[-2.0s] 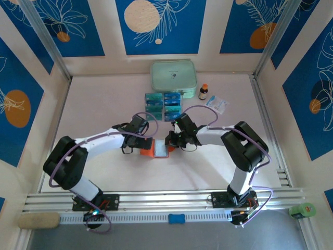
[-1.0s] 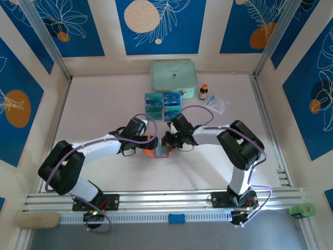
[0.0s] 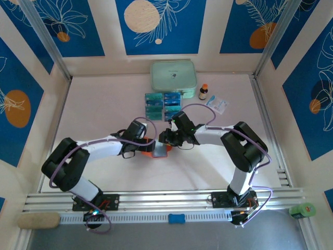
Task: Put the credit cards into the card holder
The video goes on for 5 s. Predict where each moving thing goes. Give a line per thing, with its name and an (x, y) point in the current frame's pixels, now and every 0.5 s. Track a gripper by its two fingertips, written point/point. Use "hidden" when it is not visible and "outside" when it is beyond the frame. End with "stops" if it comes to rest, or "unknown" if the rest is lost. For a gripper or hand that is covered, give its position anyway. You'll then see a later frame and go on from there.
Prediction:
robot's left gripper: (137, 143)/(152, 145) (138, 143)/(151, 145) (138, 143)/(151, 145) (132, 136)/(147, 136) (123, 137)/(138, 134) (123, 140)/(138, 137) (125, 143)/(140, 140) (127, 143)/(141, 140) (118, 128)/(134, 122) (120, 113)/(136, 109) (123, 113)/(139, 110)
robot's right gripper: (160, 140)/(164, 142) (159, 141)/(163, 143) (157, 141)/(161, 143) (153, 138)/(158, 141) (143, 137)/(149, 141) (143, 137)/(149, 141) (145, 135)/(149, 140) (144, 136)/(149, 140) (147, 140)/(151, 144) stops

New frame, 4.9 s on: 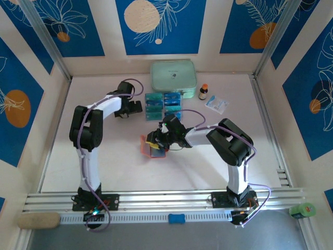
clear stand with cards: (163, 107) (175, 107) (184, 107) stops
blue credit card: (172, 116) (184, 116) (193, 117) (193, 117) (193, 117) (193, 117) (193, 117) hidden hidden hidden hidden
robot's left gripper: (122, 113)/(138, 110) (135, 109)/(151, 108) (142, 107)/(158, 106) (127, 119)/(144, 116) (128, 136)/(144, 132) (127, 143)/(144, 140) (124, 144)/(141, 141) (120, 145)/(137, 144) stops
robot's right gripper: (147, 141)/(151, 145) (147, 142)/(151, 145) (146, 142)/(151, 145) (147, 142)/(151, 145) (146, 143)/(151, 146) (149, 144)/(153, 147) (158, 143)/(163, 145) (162, 145)/(167, 147) (167, 143)/(171, 145) (185, 114)/(190, 116) (206, 102)/(211, 106)

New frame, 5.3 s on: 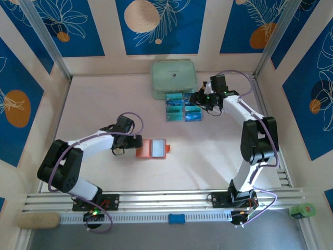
clear stand with cards: (184, 107) (184, 107) (184, 107) (184, 107) (183, 108) (182, 109) (178, 113) (176, 116) stops
blue credit card: (193, 117) (193, 117) (193, 117) (193, 117) (193, 117) (191, 120) (184, 126) (180, 129) stops
robot's right gripper: (191, 101)/(197, 104) (187, 102)/(194, 103) (206, 93)/(212, 98) (200, 88)/(205, 94) (198, 87)/(202, 92) (198, 94)/(200, 98) (194, 102)/(196, 106) (188, 104)/(193, 106) (179, 121)/(183, 119) (179, 125)/(183, 123) (180, 125)/(183, 123)

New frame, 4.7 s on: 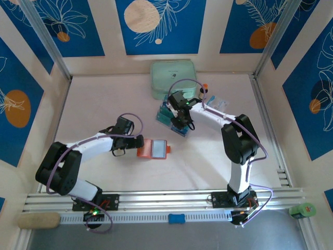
blue credit card: (180, 129) (179, 129) (177, 127) (175, 125) (169, 121) (166, 139) (158, 143) (155, 143) (154, 143) stops
robot's left gripper: (123, 145)/(140, 143) (123, 145)/(140, 143) (123, 145)/(140, 143) (124, 144)/(141, 142) (126, 137)/(143, 135) (129, 140)/(147, 143) (124, 144)/(142, 148) (121, 147)/(139, 150) stops
robot's right gripper: (180, 125)/(184, 122) (180, 126)/(182, 124) (179, 126)/(179, 125) (175, 122)/(175, 122) (171, 117)/(171, 117) (171, 135)/(171, 135) (163, 141)/(163, 141) (160, 141)/(160, 141) (159, 141)/(159, 141) stops

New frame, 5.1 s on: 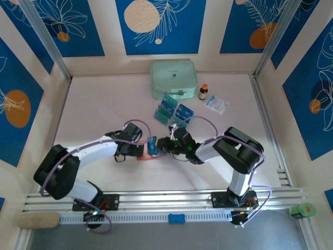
blue credit card: (152, 145) (151, 147) (149, 148) (148, 149) (148, 150) (149, 151) (149, 151) (149, 151) (145, 152) stops
robot's left gripper: (120, 148)/(138, 151) (120, 148)/(138, 151) (120, 148)/(138, 151) (120, 148)/(138, 151) (116, 147)/(135, 145) (110, 155)/(129, 152) (112, 155)/(130, 152) stops
robot's right gripper: (157, 143)/(157, 143) (157, 146)/(157, 146) (158, 148)/(158, 148) (154, 148)/(154, 149) (153, 149)/(153, 149) (150, 148)/(155, 149) (154, 147)/(159, 148) (153, 147)/(155, 147) (148, 149)/(149, 149) (147, 148)/(148, 148) (150, 149)/(150, 149)

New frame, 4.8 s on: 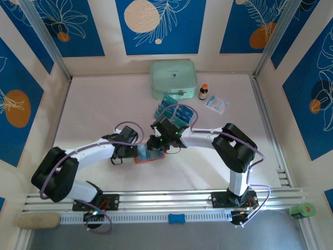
red card holder: (150, 152) (149, 152) (150, 153) (151, 153) (153, 152) (161, 151) stops
blue credit card: (143, 152) (141, 153) (142, 152) (144, 151) (146, 151) (153, 149) (154, 149) (154, 149) (154, 150) (153, 150) hidden
robot's left gripper: (113, 153)/(131, 151) (113, 153)/(131, 151) (114, 151)/(132, 150) (116, 149)/(134, 147) (117, 147)/(135, 145) (119, 145)/(137, 143) (127, 136)/(145, 134) (142, 141)/(160, 142) (145, 144)/(163, 146) (145, 146)/(162, 148) (144, 149)/(161, 151)
robot's right gripper: (149, 147)/(150, 147) (147, 151)/(148, 151) (152, 147)/(154, 147) (165, 148)/(172, 147) (172, 150)/(172, 150) (179, 147)/(180, 147) (178, 144)/(182, 144) (176, 140)/(177, 140) (172, 143)/(172, 143) (170, 145)/(170, 145) (167, 145)/(168, 145)

